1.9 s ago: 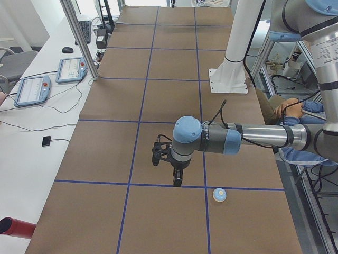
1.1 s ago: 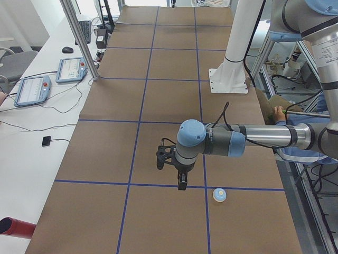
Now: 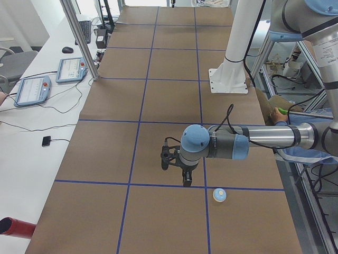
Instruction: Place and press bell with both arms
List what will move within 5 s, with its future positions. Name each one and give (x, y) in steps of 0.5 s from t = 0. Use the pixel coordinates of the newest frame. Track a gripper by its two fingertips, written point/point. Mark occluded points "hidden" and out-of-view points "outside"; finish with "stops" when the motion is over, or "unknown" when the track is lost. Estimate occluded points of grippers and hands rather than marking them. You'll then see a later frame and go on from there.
robot's left gripper: (185, 182)/(185, 162) (189, 179)/(190, 161) (195, 183)/(197, 166) (201, 196)/(204, 180) (206, 198)/(210, 182) (211, 200)/(216, 184) (215, 202)/(219, 186) (217, 202)/(221, 187) (217, 202)/(221, 188) (218, 201)/(222, 189) (218, 197)/(221, 186)

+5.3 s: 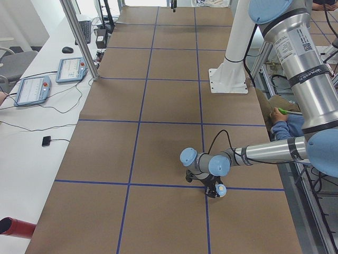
small blue and white bell: (220, 190) (209, 164) (197, 137) (176, 109) (172, 97) (168, 86) (166, 77) stops
robot's left gripper: (218, 190)/(221, 179) (212, 170)/(215, 160) (196, 143)/(199, 134) (175, 114)/(177, 106) (166, 91)/(167, 85) (165, 83)/(165, 78) (168, 81)/(167, 76) (169, 81)/(169, 76) (170, 81)/(169, 76) (167, 80)/(167, 72) (165, 85)/(165, 75)
robot's right gripper: (175, 13)/(173, 10) (175, 13)/(173, 10) (175, 13)/(173, 10) (175, 13)/(173, 10) (175, 13)/(173, 10) (175, 14)/(173, 11) (175, 14)/(173, 11) (175, 14)/(173, 11) (175, 14)/(173, 11) (174, 14)/(172, 11) (166, 19)/(165, 16)

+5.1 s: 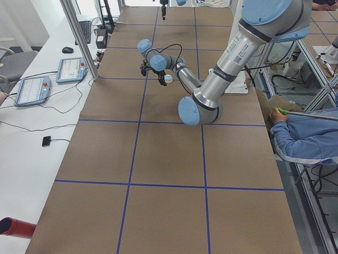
robot's left gripper: (167, 89)/(166, 79) (168, 114)/(169, 102) (170, 133)/(172, 119) (170, 135)/(173, 121) (170, 135)/(173, 121) (170, 134)/(172, 121) (170, 134)/(172, 120) (169, 134)/(172, 120) (167, 134)/(169, 120) (164, 147)/(169, 132) (168, 174)/(174, 156)
robot's right gripper: (164, 23)/(163, 20) (163, 48)/(164, 44) (168, 69)/(168, 69) (166, 76)/(166, 76) (168, 76)/(168, 76) (169, 77)/(169, 77) (169, 76)/(169, 76) (168, 68)/(168, 68) (168, 52)/(169, 48) (168, 30)/(168, 25) (174, 13)/(173, 8)

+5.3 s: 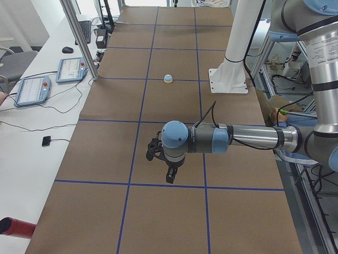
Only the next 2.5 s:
robot's left gripper: (172, 179)/(178, 161) (173, 182)/(178, 163) (172, 184)/(176, 165) (170, 184)/(174, 165) (173, 186)/(177, 167) (174, 188)/(178, 169)

